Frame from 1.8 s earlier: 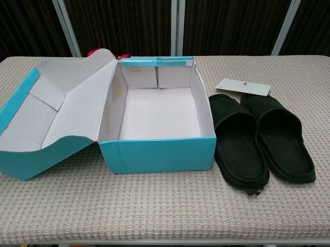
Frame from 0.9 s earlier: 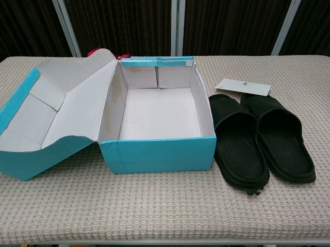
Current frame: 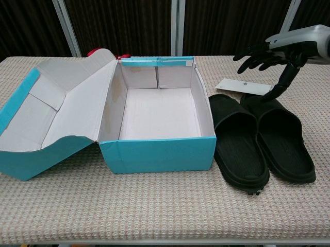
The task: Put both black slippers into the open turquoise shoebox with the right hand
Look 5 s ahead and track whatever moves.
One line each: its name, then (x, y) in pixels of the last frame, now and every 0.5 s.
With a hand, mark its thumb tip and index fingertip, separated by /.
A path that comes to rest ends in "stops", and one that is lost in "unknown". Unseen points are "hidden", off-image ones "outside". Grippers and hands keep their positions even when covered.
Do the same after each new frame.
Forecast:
black slipper: (239, 142) (239, 142) (239, 142) (239, 142) (238, 144) (240, 136) (271, 104) (248, 60) (188, 52) (135, 61) (122, 75)
black slipper: (280, 137) (280, 137) (280, 137) (280, 137) (281, 138) (282, 138) (286, 137) stops
five-fingered robot hand: (260, 100)/(234, 59) (251, 113)/(223, 79) (245, 117)/(216, 85) (243, 121)/(215, 93) (242, 125)/(220, 97) (245, 113)/(225, 90) (280, 77)/(256, 51) (271, 31)/(251, 8) (212, 32)/(201, 6) (158, 47)/(152, 21) (146, 60)/(139, 36)

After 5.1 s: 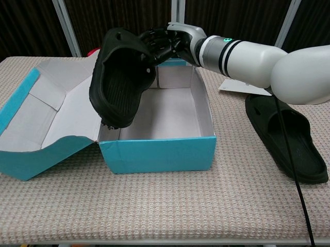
black slipper: (121, 77) (115, 86) (117, 94) (121, 102) stops
five-fingered robot hand: (145, 63)/(137, 38) (139, 72)/(131, 48) (142, 87)/(132, 59) (145, 98)/(137, 70) (149, 98)/(140, 63) (161, 71)/(150, 25) (219, 53)/(204, 11) (303, 107)/(272, 68) (301, 119)/(270, 81) (288, 119)/(259, 85) (285, 119)/(257, 93)

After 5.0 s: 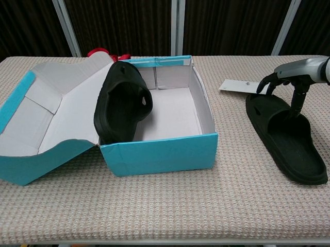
black slipper: (122, 103) (122, 103) (122, 103) (122, 103) (122, 103) (122, 103) (122, 103) (123, 103) (123, 104) (126, 107) (127, 110)
black slipper: (287, 138) (292, 144) (296, 151) (284, 119) (246, 69) (202, 70) (179, 79) (173, 89) (172, 93) (173, 94) (174, 101)
white paper tag: (246, 87) (251, 90) (247, 94) (247, 97) stops
five-fingered robot hand: (285, 119)/(257, 93) (288, 119)/(266, 98) (294, 118)/(266, 102) (285, 82)/(255, 67) (259, 27)/(239, 15) (215, 35)/(203, 21) (189, 47)/(179, 33) (179, 60)/(173, 48) (178, 67)/(172, 56) (182, 73)/(174, 58) (183, 80)/(174, 65)

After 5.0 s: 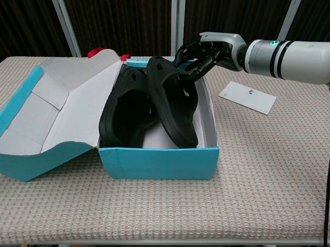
black slipper: (174, 101) (172, 100) (172, 100) (172, 100) (175, 107) stops
five-fingered robot hand: (183, 80)/(174, 65) (193, 71)/(178, 27) (169, 27)/(149, 9) (149, 46)/(135, 19) (155, 71)/(142, 42) (135, 62)/(123, 33) (114, 64)/(106, 39) (128, 75)/(117, 47) (177, 55)/(157, 12) (279, 78)/(258, 8) outside

